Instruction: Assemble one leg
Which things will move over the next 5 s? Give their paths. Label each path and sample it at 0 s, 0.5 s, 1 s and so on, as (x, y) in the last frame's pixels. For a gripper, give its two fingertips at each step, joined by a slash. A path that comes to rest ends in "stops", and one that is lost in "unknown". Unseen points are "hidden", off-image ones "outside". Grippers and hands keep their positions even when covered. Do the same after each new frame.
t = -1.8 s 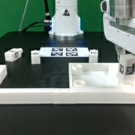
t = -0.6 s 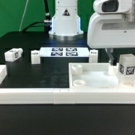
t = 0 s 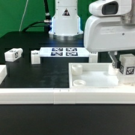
white table leg with tags: (127, 70) (126, 70) (126, 70) (126, 70) (126, 71) (126, 71) (126, 71) (126, 71) (123, 70) (126, 70) (126, 70)
gripper: (116, 68)/outside (121, 68)/(134, 67) (121, 67)/(133, 69) (122, 66)/(130, 70) (120, 64)/(133, 72) (114, 66)/outside (113, 67)/outside (114, 68)/outside (119, 68)/(131, 67) (120, 66)/(132, 68) (120, 65)/(128, 69)

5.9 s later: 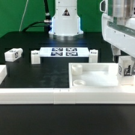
gripper: (119, 63)/(132, 73) (116, 65)/outside (114, 67)/outside (118, 68)/outside (121, 68)/(134, 68) (121, 67)/(132, 70) (124, 66)/(128, 70) (126, 66)/(126, 70) (124, 64)/(131, 73) (119, 65)/outside (115, 66)/outside

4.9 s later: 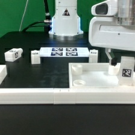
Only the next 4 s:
gripper: (116, 66)/outside (112, 67)/outside (120, 67)/(133, 68) (120, 67)/(132, 68) (121, 65)/(129, 69) (125, 65)/(125, 69) (124, 65)/(124, 70) (125, 63)/(125, 73) (125, 63)/(125, 73)

